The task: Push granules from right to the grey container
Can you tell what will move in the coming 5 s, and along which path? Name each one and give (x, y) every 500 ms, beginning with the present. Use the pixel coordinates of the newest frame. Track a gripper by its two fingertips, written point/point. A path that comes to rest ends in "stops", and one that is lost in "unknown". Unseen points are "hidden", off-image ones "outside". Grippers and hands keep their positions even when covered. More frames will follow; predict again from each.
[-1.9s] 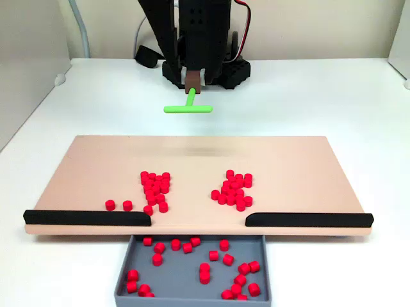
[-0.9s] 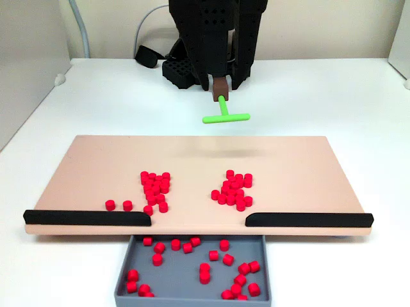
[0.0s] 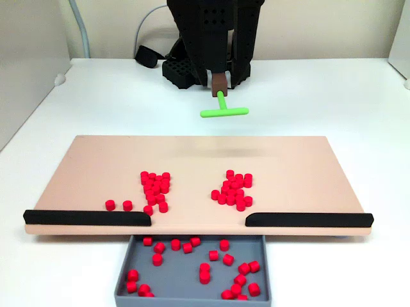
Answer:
green T-shaped pusher with brown handle: (222, 98) (214, 93) (167, 87) (108, 97) (89, 122) (79, 148) (77, 166) (77, 181) (83, 186) (91, 190) (102, 192)
gripper: (208, 83)/(217, 83) (199, 78)/(208, 78) (147, 72)/(155, 71) (75, 89)/(83, 86) (60, 119)/(65, 115) (48, 145)/(55, 140) (49, 162)/(56, 157) (44, 179)/(51, 174) (47, 186)/(54, 181) (59, 190)/(66, 184) (68, 192)/(73, 187)

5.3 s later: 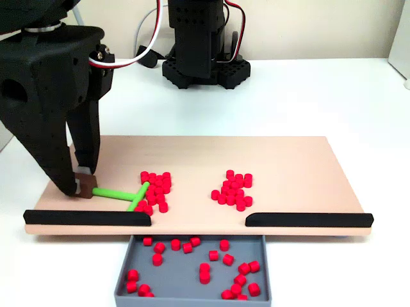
green T-shaped pusher with brown handle: (108, 193) (119, 194) (129, 196) (134, 199) (143, 206) (154, 215) (176, 188) (198, 98) (193, 53) (200, 55) (203, 55)
cluster of red granules: (155, 192) (161, 193) (166, 194) (169, 195) (173, 198) (175, 198) (176, 196) stops
gripper: (75, 193)/(80, 187) (85, 195)/(89, 190) (96, 198)/(101, 191) (97, 198)/(103, 191) (104, 199)/(112, 193) (117, 200)/(125, 196) (172, 184)/(183, 184) (191, 78)/(202, 79) (185, 39)/(193, 39) (192, 44)/(202, 44) (194, 44)/(203, 44)

